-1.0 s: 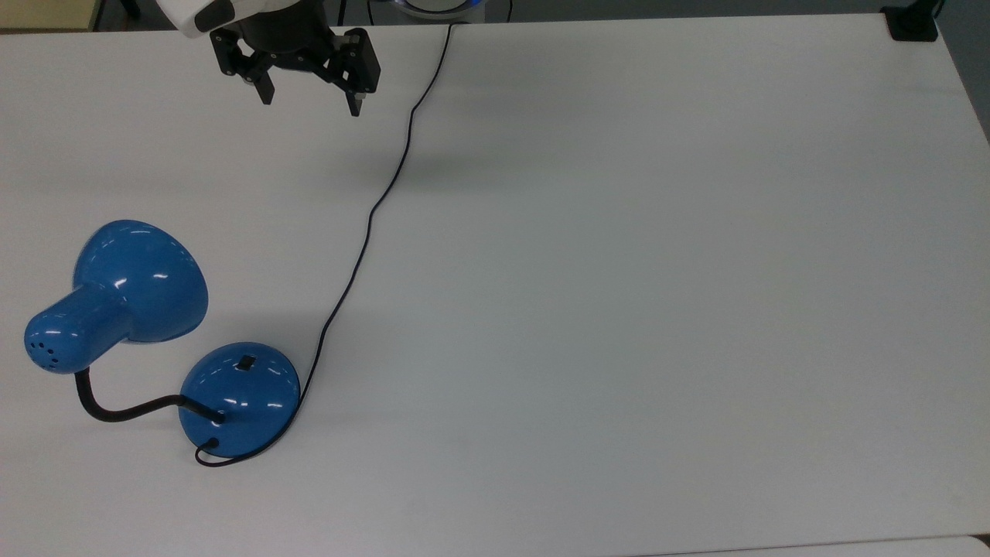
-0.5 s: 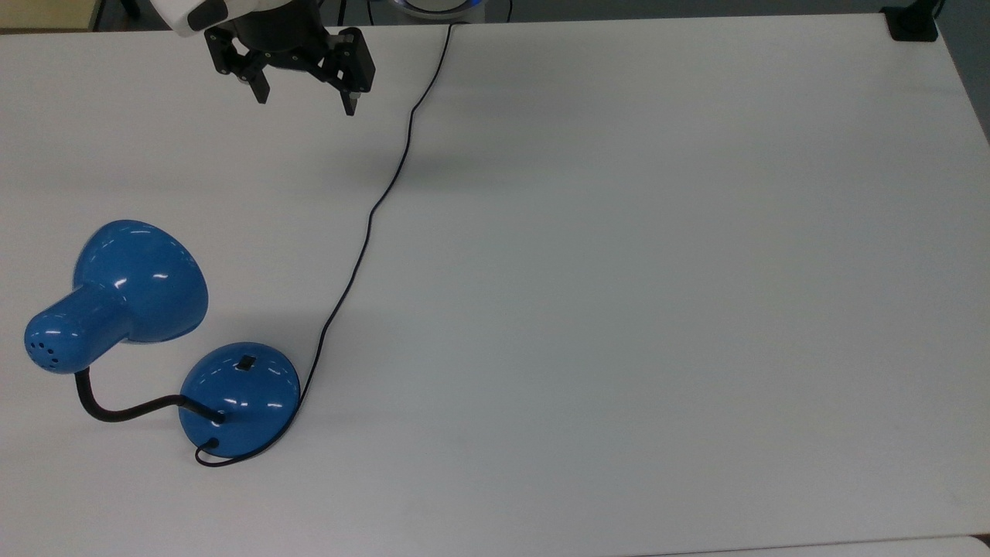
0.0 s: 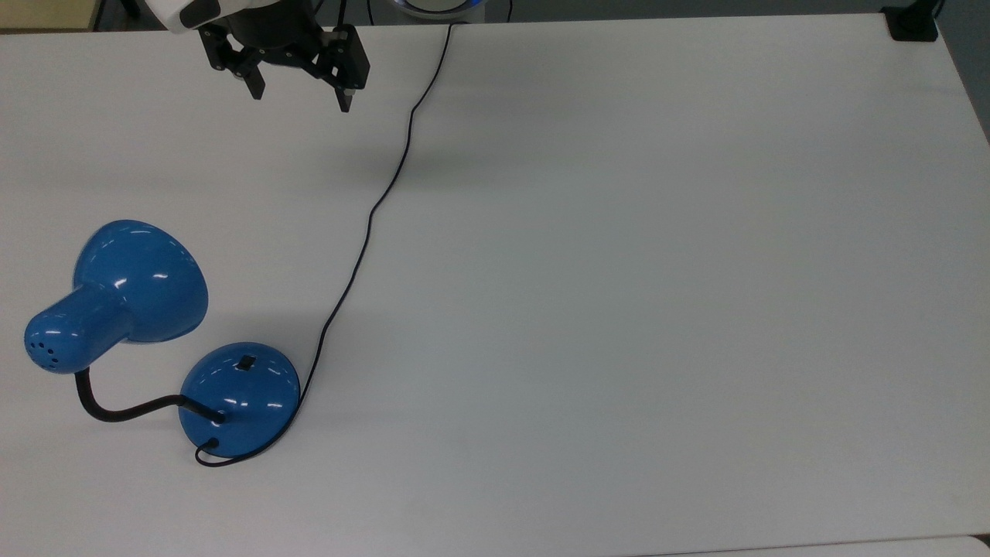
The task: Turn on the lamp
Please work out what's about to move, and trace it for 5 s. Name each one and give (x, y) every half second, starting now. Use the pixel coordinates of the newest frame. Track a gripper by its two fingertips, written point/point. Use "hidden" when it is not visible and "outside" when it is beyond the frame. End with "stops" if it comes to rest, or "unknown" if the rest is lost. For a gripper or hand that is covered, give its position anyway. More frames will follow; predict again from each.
gripper: (262, 93)/(342, 104) (261, 94)/(332, 102) (297, 106)/(299, 106) (278, 180)/(279, 180) (269, 266)/(270, 266) (263, 325)/(264, 325) (265, 360)/(265, 360) (256, 370)/(256, 370) (244, 369)/(245, 369) (243, 369)/(244, 369) (237, 376)/(238, 376)

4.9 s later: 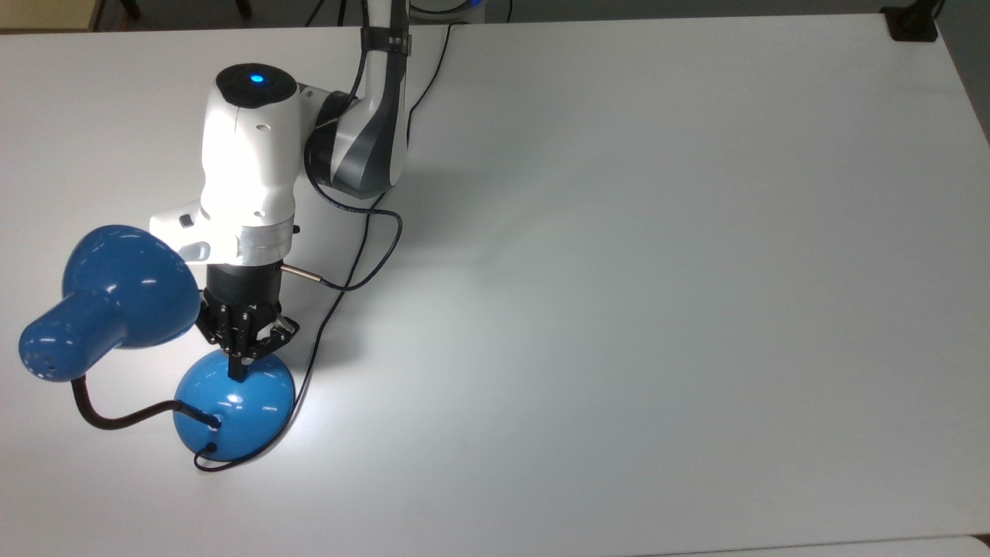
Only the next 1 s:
gripper: (239, 374)/(240, 374) (228, 379)/(229, 380) (222, 333)/(223, 334)

